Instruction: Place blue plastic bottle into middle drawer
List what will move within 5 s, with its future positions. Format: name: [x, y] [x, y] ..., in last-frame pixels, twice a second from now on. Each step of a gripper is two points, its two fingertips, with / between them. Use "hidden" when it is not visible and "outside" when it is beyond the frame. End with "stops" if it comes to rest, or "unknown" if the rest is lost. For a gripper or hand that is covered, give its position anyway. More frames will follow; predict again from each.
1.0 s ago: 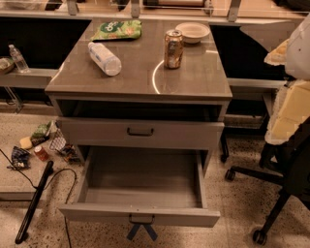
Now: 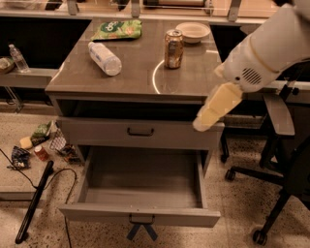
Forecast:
clear plastic bottle with blue and white label: [105, 59] [105, 59] [105, 59] [105, 59] [105, 59] [105, 59] [104, 59] [103, 59] [99, 59] [103, 63] [109, 86]
robot gripper with yellow fingers: [199, 126]/[217, 71] [175, 122]/[200, 71] [169, 115]/[198, 65] [155, 105]/[187, 61] [121, 85]/[158, 54] [94, 72]/[128, 49] [78, 65]/[109, 46] [83, 66]/[108, 50] [88, 66]/[106, 54] [93, 71]/[111, 59] [107, 99]/[123, 82]

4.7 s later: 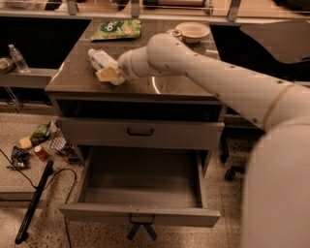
clear plastic bottle with blue and white label: [107, 67] [111, 96] [134, 125] [137, 152] [132, 163] [128, 168] [131, 176] [134, 180] [136, 182] [138, 185] [139, 188]
robot gripper with yellow fingers: [99, 76]/[117, 63] [111, 111]/[126, 92] [140, 143]/[153, 120] [144, 167]/[155, 146] [139, 177]/[149, 156] [134, 181]/[144, 161] [138, 189]/[146, 170] [139, 193]/[148, 174] [140, 194]/[149, 177] [140, 196]/[150, 178] [139, 202]/[157, 175]

